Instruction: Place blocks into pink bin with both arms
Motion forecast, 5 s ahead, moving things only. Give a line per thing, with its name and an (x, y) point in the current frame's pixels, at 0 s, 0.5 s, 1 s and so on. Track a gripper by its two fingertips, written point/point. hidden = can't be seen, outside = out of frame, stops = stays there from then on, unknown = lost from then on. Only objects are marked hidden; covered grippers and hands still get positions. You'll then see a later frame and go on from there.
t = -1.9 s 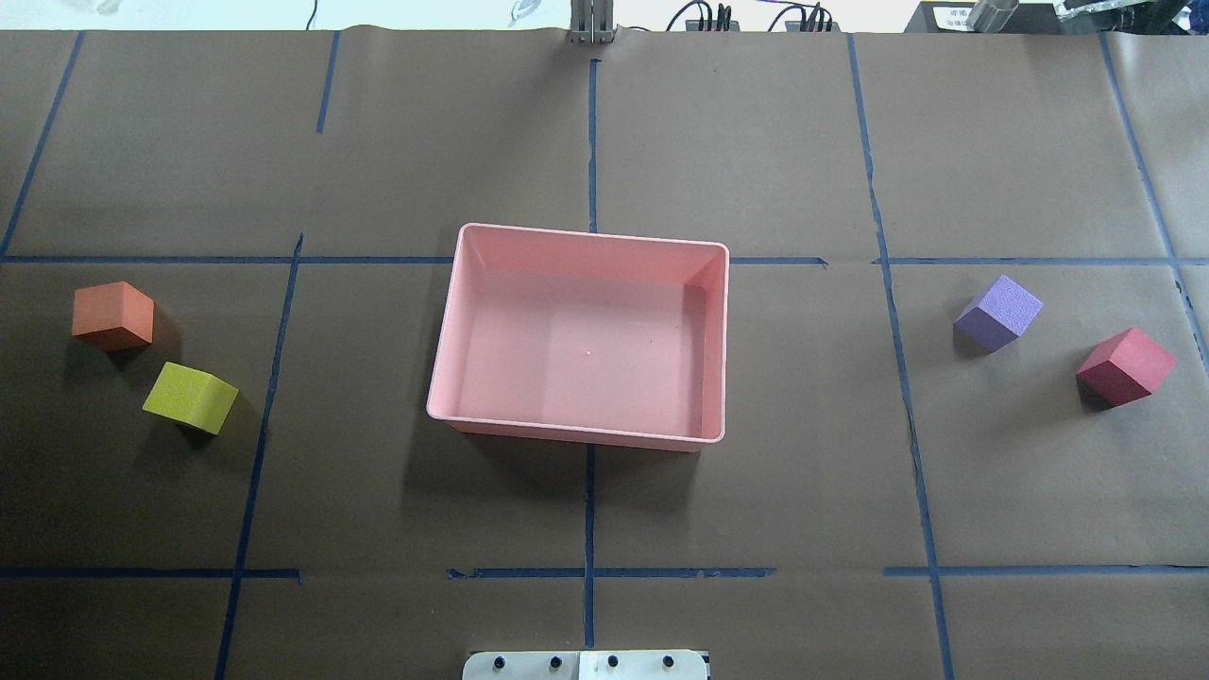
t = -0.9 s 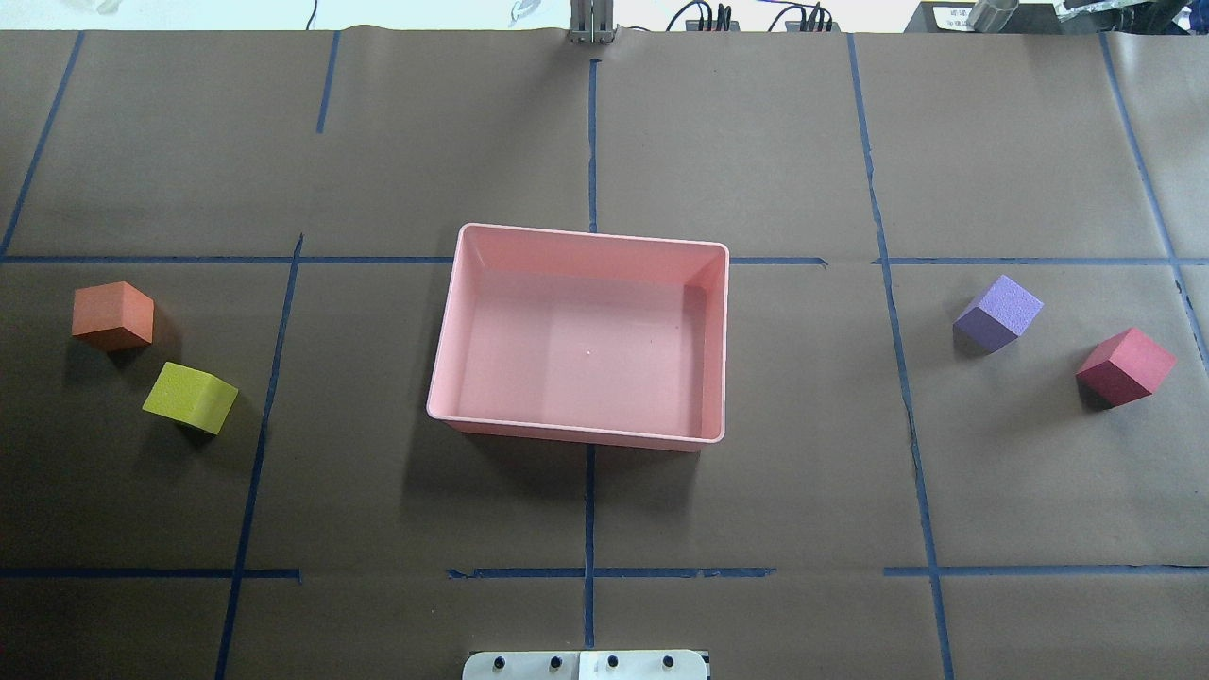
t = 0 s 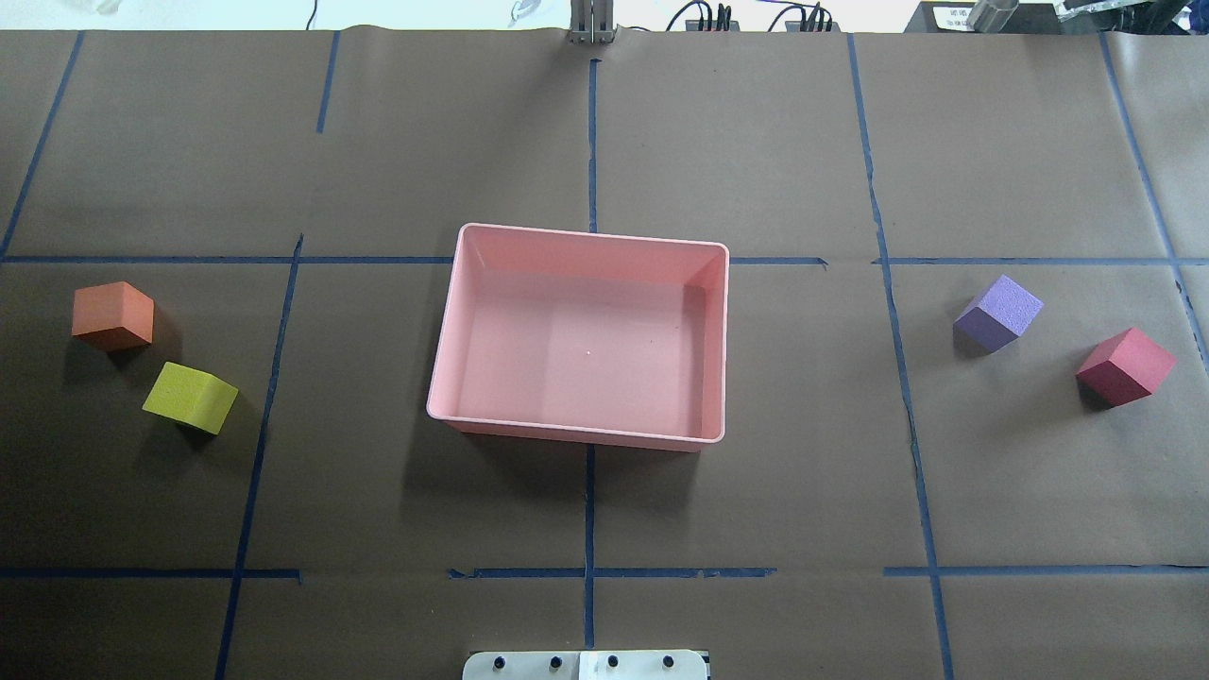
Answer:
red block: (1126, 366) (1126, 366) (1126, 366) (1126, 366) (1126, 366) (1121, 366) (1103, 351) (952, 349) (770, 352) (626, 359) (606, 365)
robot's left gripper: outside outside outside outside outside outside outside outside outside (2, 343)/(57, 356) (85, 351)/(142, 372)
robot's right gripper: outside outside (1151, 389)/(1188, 336) (1130, 386)/(1163, 332) (1127, 389)/(1160, 339) (1120, 389)/(1142, 356) (1104, 376)/(1126, 341) (978, 334)/(1010, 311) (728, 352)/(772, 342) (603, 367)/(651, 363) (577, 366)/(637, 365)

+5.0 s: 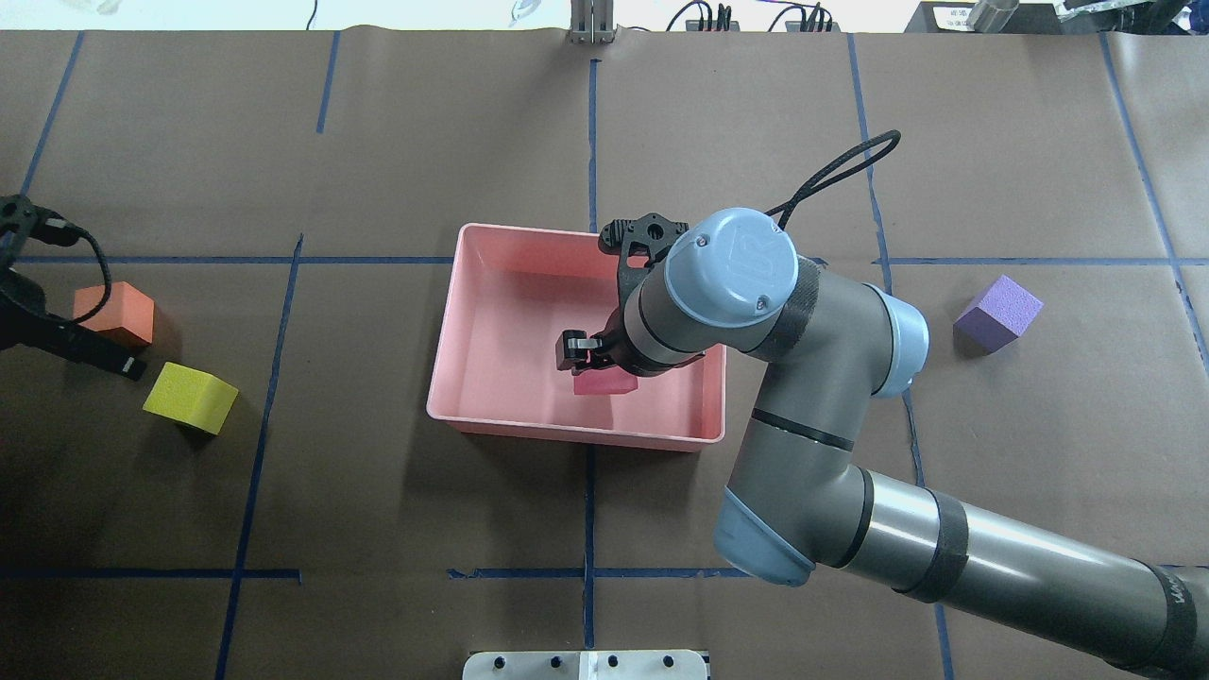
yellow block: (191, 399) (191, 399) (191, 399) (215, 389) (315, 347) (420, 308) (484, 340) (504, 352) (519, 355) stops
robot's left gripper: (83, 351)/(140, 371) (138, 371)/(198, 393) (153, 380)/(214, 403) (182, 390)/(225, 404) (296, 348)/(333, 351) (413, 304)/(455, 297) (473, 340)/(514, 335) (485, 357)/(527, 353) (476, 351)/(547, 344) stops
robot's right gripper: (578, 366)/(637, 365) (581, 364)/(655, 362) (615, 357)/(689, 357) (709, 354)/(783, 359) (829, 326)/(904, 338) (948, 306)/(1022, 310) (1031, 285)/(1104, 286) (1017, 283)/(1084, 278) (981, 306)/(1031, 274) (985, 322)/(1018, 273) (989, 331)/(1019, 280)

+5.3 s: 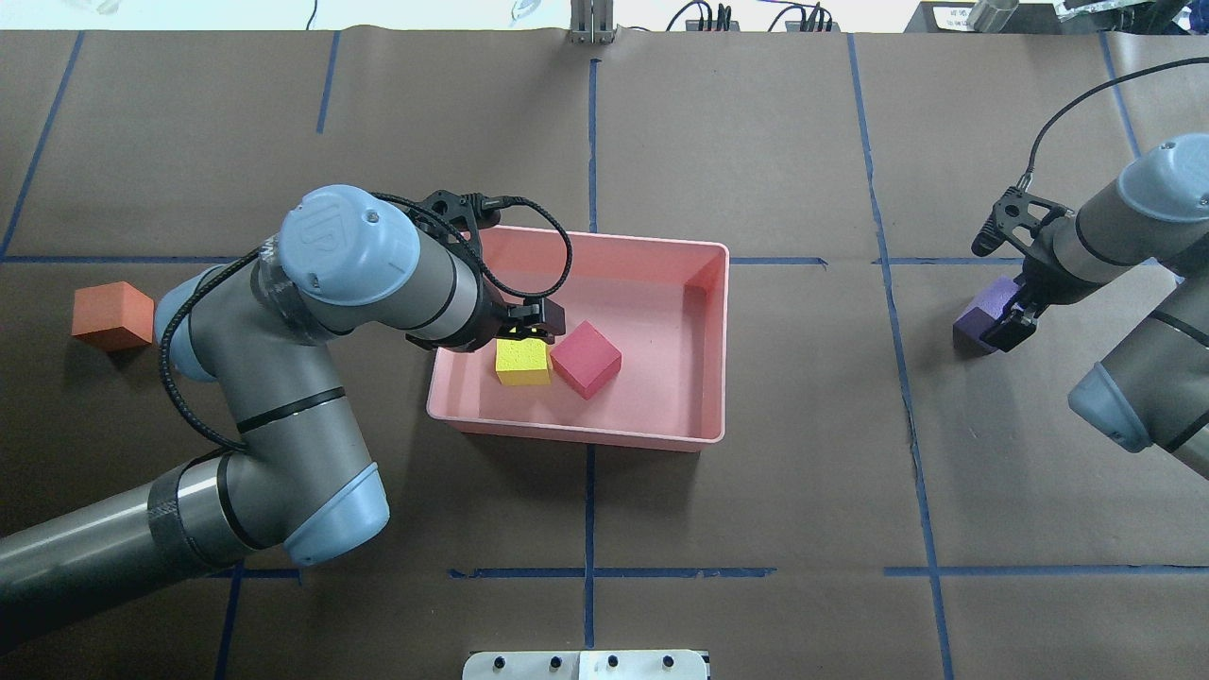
purple block: (995, 314) (986, 303) (858, 320) (725, 348) (656, 378) (648, 391) (645, 401) stops
orange block: (113, 315) hidden hidden (113, 315) (113, 315) (113, 315) (113, 315) (113, 315) (113, 315) (113, 315) (138, 296)
robot's left gripper: (473, 341)/(546, 333) (401, 298)/(475, 287) (236, 264)/(309, 272) (100, 250)/(168, 268) (52, 247)/(115, 261) (47, 251)/(111, 264) (39, 272)/(102, 282) (29, 295)/(97, 288) (50, 317)/(120, 301) (77, 329)/(144, 318) (100, 306)/(154, 299)
robot's right gripper: (987, 339)/(1017, 289) (979, 326)/(999, 292) (898, 305)/(935, 278) (687, 365)/(739, 355) (618, 390)/(670, 389) (621, 400)/(671, 399) (625, 414)/(678, 411) (612, 405)/(690, 402) (623, 404)/(703, 401) (632, 405)/(712, 402) (635, 406)/(715, 403)

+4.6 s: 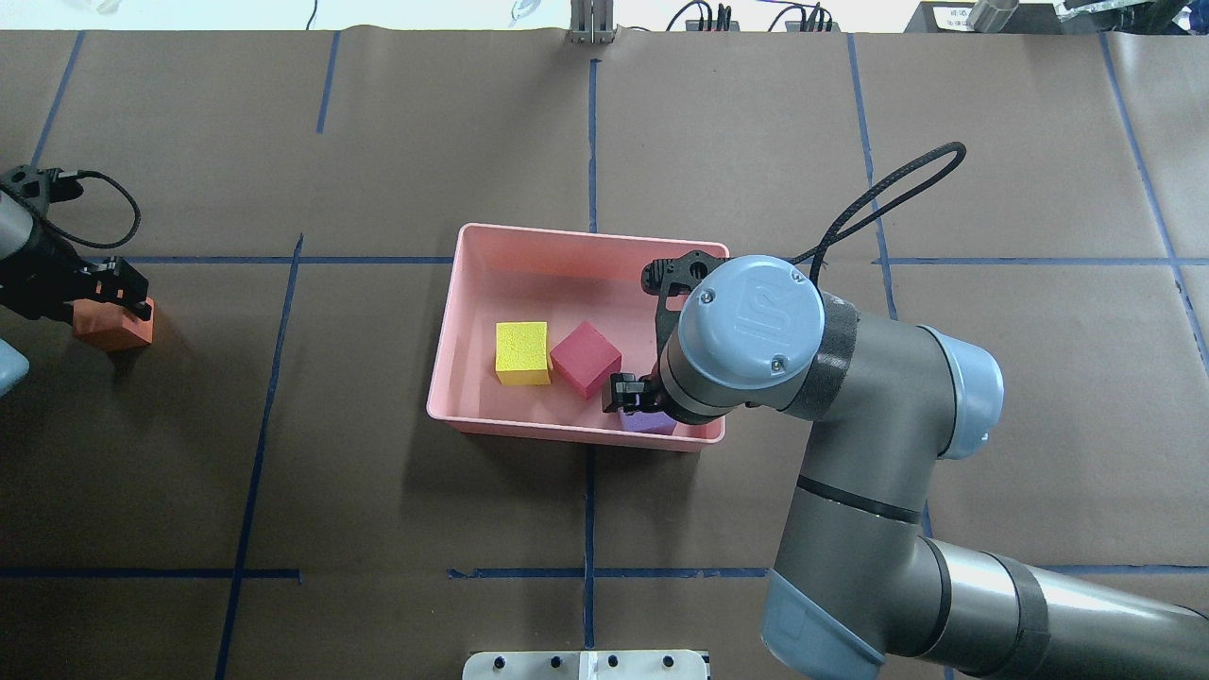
orange block: (113, 315) (149, 288) (216, 245) (427, 238) (527, 304) (535, 362) (539, 389) stops
robot's left gripper: (85, 323)/(148, 313) (107, 299)/(156, 293) (203, 245)/(242, 236) (411, 238)/(449, 217) (513, 308)/(553, 289) (513, 369)/(552, 352) (500, 402)/(564, 376) (426, 368)/(496, 335) (261, 317)/(331, 293) (30, 306)/(103, 310) outside
robot's right gripper: (632, 406)/(713, 403) (637, 406)/(717, 403) (656, 399)/(738, 396) (696, 391)/(780, 387) (705, 390)/(788, 384) (706, 390)/(789, 384) (707, 391)/(790, 385) (738, 380)/(821, 373) (858, 342)/(941, 329) (1053, 296)/(1135, 278) outside

